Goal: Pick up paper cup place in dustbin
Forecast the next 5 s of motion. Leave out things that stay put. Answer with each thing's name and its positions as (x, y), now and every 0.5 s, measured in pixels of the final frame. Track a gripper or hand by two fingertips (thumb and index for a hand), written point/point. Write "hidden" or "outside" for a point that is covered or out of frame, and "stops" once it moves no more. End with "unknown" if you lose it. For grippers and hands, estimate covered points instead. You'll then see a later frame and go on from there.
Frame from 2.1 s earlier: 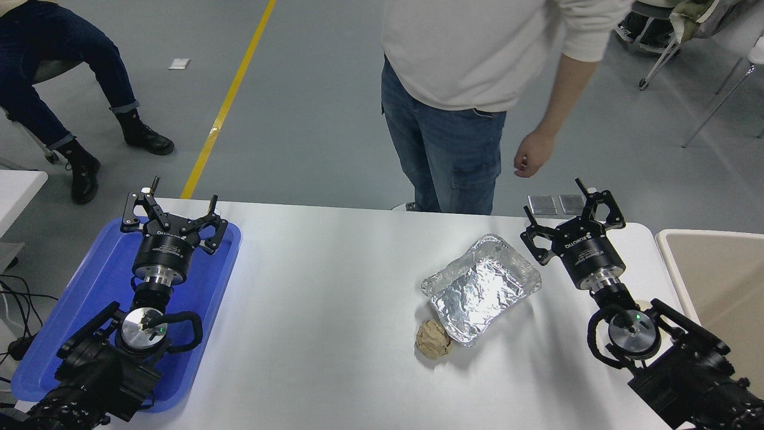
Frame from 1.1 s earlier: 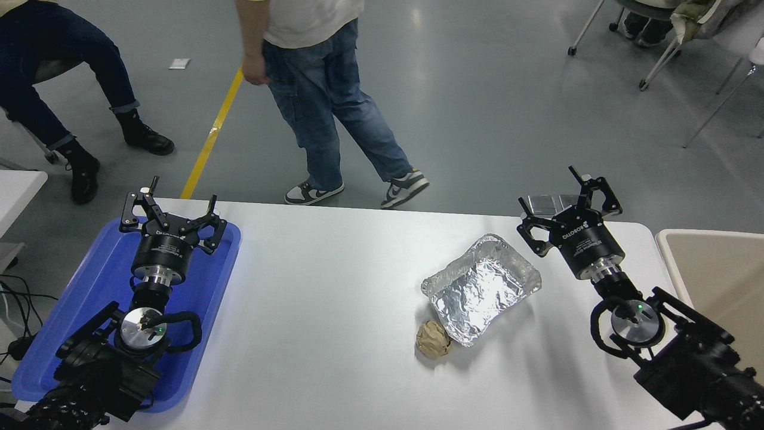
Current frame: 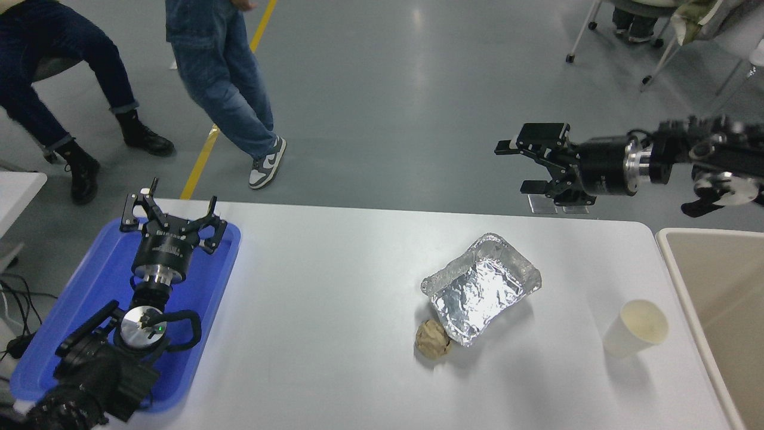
human hand on the right: (254, 6)/(247, 11) (209, 26)/(202, 35) (178, 49)/(171, 57) (186, 44)/(178, 55) (168, 43)/(161, 54) stops
robot's right gripper: (499, 145)/(519, 183) (517, 231)/(563, 242) (565, 284)/(623, 282) (579, 268)/(643, 271) (636, 278)/(702, 271) (695, 277)/(758, 267) (679, 297)/(736, 291) (650, 310)/(701, 304) (642, 325)/(675, 321) (656, 326)/(656, 326) (652, 319)/(652, 319)

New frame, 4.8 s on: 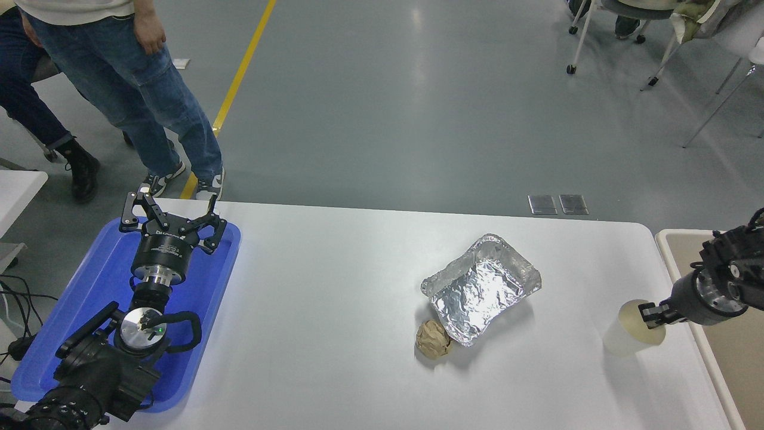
white paper cup: (634, 327) (654, 298) (688, 264) (714, 235) hidden hidden hidden (741, 325) hidden hidden hidden
robot's right gripper: (654, 324)/(654, 324) (668, 304)/(668, 304) (712, 262)/(712, 262) (746, 229)/(746, 229) outside outside outside outside (731, 329)/outside (717, 287)/outside (678, 281)/(732, 281)

